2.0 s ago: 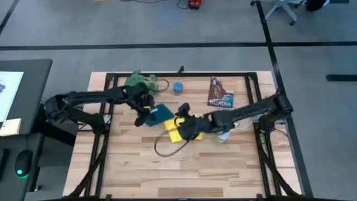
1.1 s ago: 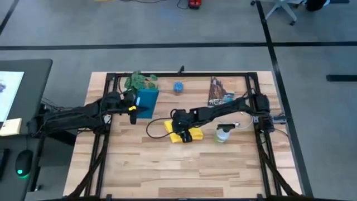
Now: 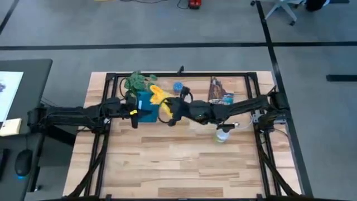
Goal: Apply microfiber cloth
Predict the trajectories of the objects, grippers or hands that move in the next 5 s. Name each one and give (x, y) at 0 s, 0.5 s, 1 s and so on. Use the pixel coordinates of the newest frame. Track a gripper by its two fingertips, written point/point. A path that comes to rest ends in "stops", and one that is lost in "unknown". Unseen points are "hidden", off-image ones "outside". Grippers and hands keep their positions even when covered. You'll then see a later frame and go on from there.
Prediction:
teal notebook: (147, 107) (155, 113) (160, 111) (161, 114) (161, 113) (160, 108) (158, 105) (157, 104) (157, 104) (157, 104) (159, 108)
yellow microfiber cloth: (163, 100) (160, 103) (163, 107) (164, 104) (166, 107) (169, 115) (171, 121) (168, 122) (167, 121) (167, 122) (176, 113)
left gripper: (151, 112)/(151, 113) (160, 116)/(159, 118) (164, 115)/(163, 117) (165, 117)/(165, 119) (165, 116)/(164, 118) (163, 113)/(163, 114) (161, 112)/(161, 110) (161, 111)/(160, 109) (161, 111)/(160, 109) (161, 111)/(160, 109) (162, 114)/(161, 112)
right gripper: (163, 102)/(164, 100) (155, 106)/(156, 104) (156, 112)/(156, 109) (157, 109)/(158, 106) (159, 111)/(159, 108) (162, 117)/(163, 115) (165, 121)/(166, 119) (159, 120)/(160, 118) (160, 119)/(161, 117) (159, 119)/(161, 117) (168, 112)/(170, 110)

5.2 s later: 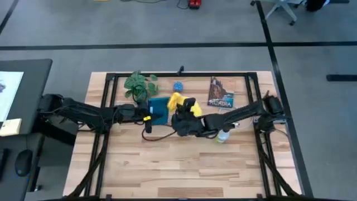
yellow microfiber cloth: (184, 106) (164, 114) (162, 115) (164, 113) (169, 111) (174, 107) (177, 104) (174, 107) (169, 116) (169, 120) (167, 124)
right gripper: (176, 106)/(177, 104) (157, 113)/(158, 110) (155, 113)/(156, 111) (157, 111)/(158, 109) (163, 109)/(164, 107) (169, 107)/(170, 106) (173, 105)/(175, 103) (173, 110)/(174, 108) (169, 118)/(170, 116) (167, 119)/(168, 117) (164, 124)/(165, 121)

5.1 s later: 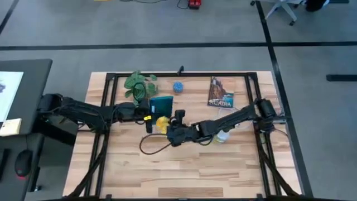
yellow microfiber cloth: (166, 125) (162, 126) (171, 118) (175, 98) (167, 97) (161, 103) (166, 109) (176, 109) (189, 123) (189, 126) (188, 129)
right gripper: (163, 124)/(165, 122) (159, 124)/(160, 122) (168, 116)/(170, 114) (176, 101)/(177, 100) (167, 102)/(168, 100) (158, 108)/(159, 106) (160, 114)/(161, 112) (170, 113)/(171, 111) (185, 121)/(185, 119) (188, 125)/(188, 121) (188, 130)/(186, 122)

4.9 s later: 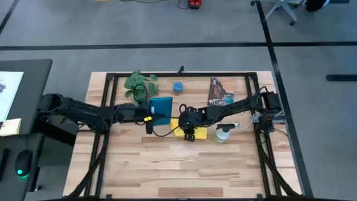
clear spray bottle: (223, 133) (223, 133) (223, 133) (223, 133) (220, 133) (217, 132) (215, 131) (213, 132) (214, 137) (214, 142) (209, 147)
right gripper: (189, 130)/(187, 123) (184, 129)/(181, 119) (226, 116)/(226, 101) (231, 135)/(232, 120) (221, 137)/(223, 125) (217, 135)/(220, 124) (214, 134)/(217, 124) (212, 131)/(214, 125) (213, 133)/(214, 128) (212, 137)/(215, 133) (206, 144)/(208, 139)

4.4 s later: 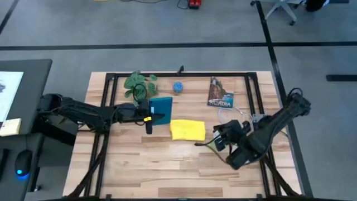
teal notebook: (161, 111) (161, 111) (161, 111) (161, 112) (161, 112) (161, 112) (163, 112) (174, 116) (178, 118) stops
clear spray bottle: (215, 141) (210, 146) (204, 151) (202, 153) (202, 154) (202, 155) (201, 158) (203, 155) (203, 157) stops
left gripper: (165, 115)/(164, 114) (165, 115)/(164, 114) (165, 116)/(164, 115) (165, 117)/(165, 116) (165, 117)/(165, 116) (165, 116)/(165, 115) (168, 116)/(168, 115) (179, 119)/(179, 118) (182, 121)/(182, 120) stops
right gripper: (214, 136)/(216, 131) (207, 142)/(209, 138) (201, 149)/(203, 145) (199, 152)/(200, 147) (199, 153)/(201, 147) (199, 153)/(201, 147) (199, 151)/(203, 146) (199, 153)/(204, 146) (198, 156)/(203, 147) (209, 157)/(212, 145) (205, 159)/(207, 145)

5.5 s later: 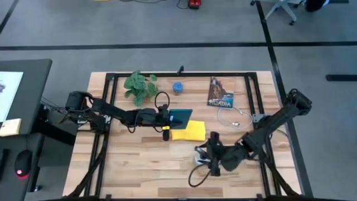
teal notebook: (179, 119) (181, 122) (184, 126) (185, 127) (181, 123) (180, 122) (180, 123) stops
clear spray bottle: (202, 158) (200, 157) (199, 155) (198, 154) (197, 153) stops
left gripper: (183, 122)/(182, 121) (185, 126)/(184, 124) (187, 129)/(187, 128) (188, 131)/(188, 129) (185, 127)/(184, 126) stops
right gripper: (198, 160)/(199, 147) (196, 157)/(196, 147) (195, 154)/(193, 146) (194, 152)/(191, 145) (192, 152)/(191, 140) (192, 151)/(191, 139) (192, 150)/(191, 140) (191, 150)/(190, 139) (191, 153)/(188, 140) (190, 151)/(189, 141) (191, 147)/(191, 138)

